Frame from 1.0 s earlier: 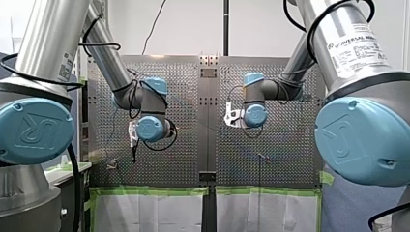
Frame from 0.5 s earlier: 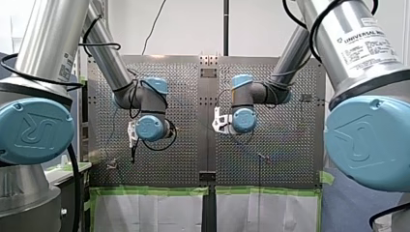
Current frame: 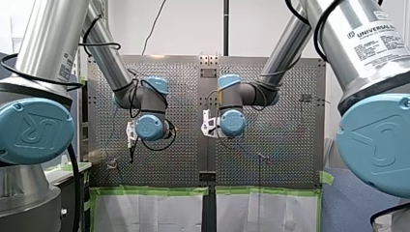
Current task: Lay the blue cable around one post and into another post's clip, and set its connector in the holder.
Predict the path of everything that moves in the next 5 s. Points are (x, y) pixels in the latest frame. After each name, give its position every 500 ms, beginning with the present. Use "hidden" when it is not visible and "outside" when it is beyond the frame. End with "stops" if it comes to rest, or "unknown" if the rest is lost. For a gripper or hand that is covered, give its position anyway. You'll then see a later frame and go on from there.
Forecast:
robot's right gripper: (230, 130) (214, 133) (220, 138) (232, 128) (238, 133) (233, 132) stops

